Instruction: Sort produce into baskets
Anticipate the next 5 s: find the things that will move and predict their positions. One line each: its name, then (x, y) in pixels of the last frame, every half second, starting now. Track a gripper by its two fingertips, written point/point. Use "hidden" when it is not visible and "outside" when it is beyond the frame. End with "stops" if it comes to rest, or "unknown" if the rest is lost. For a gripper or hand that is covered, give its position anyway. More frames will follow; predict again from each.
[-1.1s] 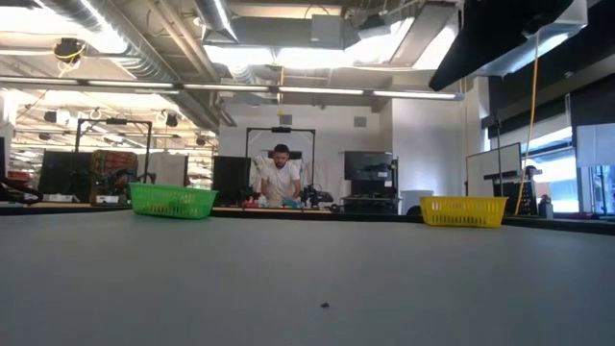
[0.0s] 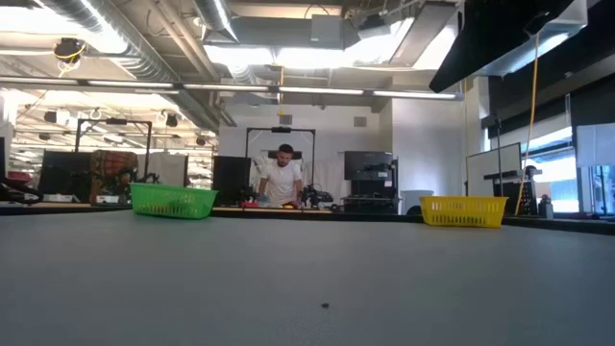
red produce item: hidden hidden hidden hidden (183, 22) (225, 8) (251, 8) (357, 12) hidden hidden hidden
robot's left gripper: outside outside outside outside (177, 42)/(174, 33) (225, 23)/(224, 14) (223, 24)/(217, 6) (225, 31)/(215, 6) (232, 36)/(224, 14) (240, 43)/(234, 23) (252, 32)/(248, 19)
robot's right gripper: (434, 91)/(434, 90) (432, 90)/(433, 90) (422, 78)/(424, 84) (382, 29)/(381, 46) outside/(275, 11) outside outside (402, 9)/(401, 13) outside outside outside

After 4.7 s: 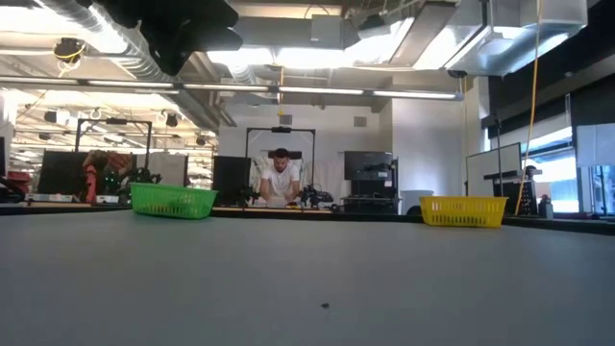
robot's left gripper: (240, 43)/(235, 23) (263, 32)/(262, 30) (248, 104)/(248, 104) (221, 99)/(221, 99) (214, 83)/(214, 83) (200, 70)/(200, 70) (170, 80)/(170, 80) (160, 83)/(160, 83) stops
robot's right gripper: outside (576, 95)/(554, 107) (437, 175)/(436, 176) (433, 123)/(432, 125) (469, 98)/(468, 100) (480, 98)/(478, 101) stops

